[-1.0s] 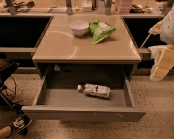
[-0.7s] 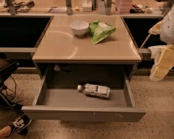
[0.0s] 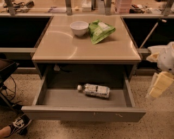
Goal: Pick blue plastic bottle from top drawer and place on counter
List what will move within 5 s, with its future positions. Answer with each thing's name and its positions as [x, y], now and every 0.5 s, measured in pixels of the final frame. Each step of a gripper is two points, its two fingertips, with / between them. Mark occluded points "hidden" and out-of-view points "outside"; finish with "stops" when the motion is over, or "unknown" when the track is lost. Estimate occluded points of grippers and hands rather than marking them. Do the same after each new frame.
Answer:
robot gripper with yellow fingers: [150, 98]/[147, 59] [149, 107]/[149, 75] [146, 108]/[147, 77] [138, 109]/[140, 78] [123, 107]/[126, 79] [109, 106]/[112, 81] [101, 102]/[106, 81] [97, 98]/[103, 81] [96, 96]/[102, 80] [93, 99]/[98, 84] [92, 99]/[97, 86]

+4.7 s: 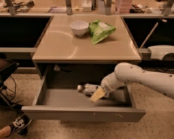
clear plastic bottle with blue label: [95, 90] [94, 90] [94, 90] [95, 85] [98, 70] [100, 55] [92, 45] [83, 39] [86, 39] [91, 39] [96, 35]
robot gripper with yellow fingers: [92, 101]/[97, 85] [92, 98]/[97, 86] [93, 96]/[97, 87] [95, 89]/[98, 82] [99, 75]/[102, 65] [103, 61]/[105, 48] [95, 50]/[97, 37] [85, 45]/[88, 32] [88, 45]/[90, 33] [92, 43]/[94, 33] [95, 38]/[97, 30]

